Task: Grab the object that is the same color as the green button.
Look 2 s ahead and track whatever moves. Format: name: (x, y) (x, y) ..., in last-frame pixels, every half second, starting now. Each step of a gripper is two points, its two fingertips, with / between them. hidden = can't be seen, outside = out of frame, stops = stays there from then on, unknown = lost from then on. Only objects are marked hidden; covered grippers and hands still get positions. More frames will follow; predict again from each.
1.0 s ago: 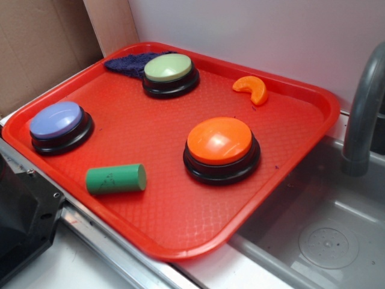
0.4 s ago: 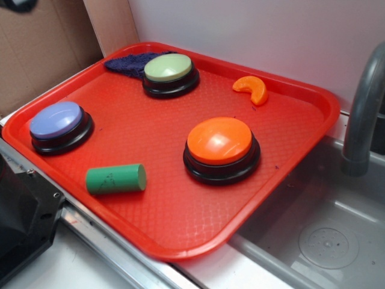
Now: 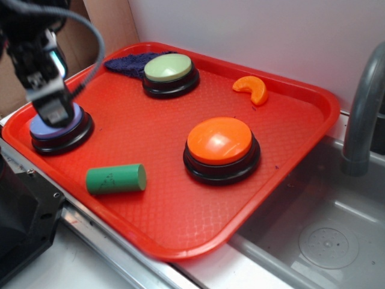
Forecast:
green cylinder: (116, 179) (116, 179) (116, 179) (95, 128) (75, 77)
robot's right gripper: (67, 83)/(72, 115) (109, 141)/(114, 176) (135, 178)/(137, 210) (134, 161)/(135, 187) (88, 70)/(103, 88)

